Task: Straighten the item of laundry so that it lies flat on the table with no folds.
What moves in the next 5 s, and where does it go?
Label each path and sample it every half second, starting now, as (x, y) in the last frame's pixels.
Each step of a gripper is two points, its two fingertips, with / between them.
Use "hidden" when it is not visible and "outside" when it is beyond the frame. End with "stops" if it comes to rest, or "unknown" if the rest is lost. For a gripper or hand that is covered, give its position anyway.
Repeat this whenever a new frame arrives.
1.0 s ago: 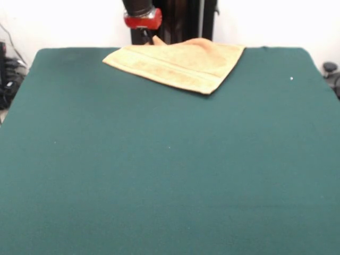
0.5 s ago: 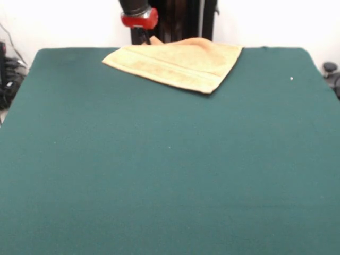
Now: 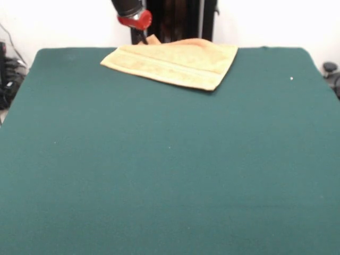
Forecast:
orange towel: (176, 58) (175, 56) (174, 54) stops
gripper: (146, 44)/(146, 44) (147, 34)/(147, 34) (148, 25)/(148, 25) (149, 21)/(149, 21) (147, 18)/(147, 18) (146, 15)/(146, 15) (145, 16)/(145, 16) (146, 20)/(146, 20) (153, 28)/(153, 28) (163, 27)/(163, 27) (179, 19)/(179, 19)

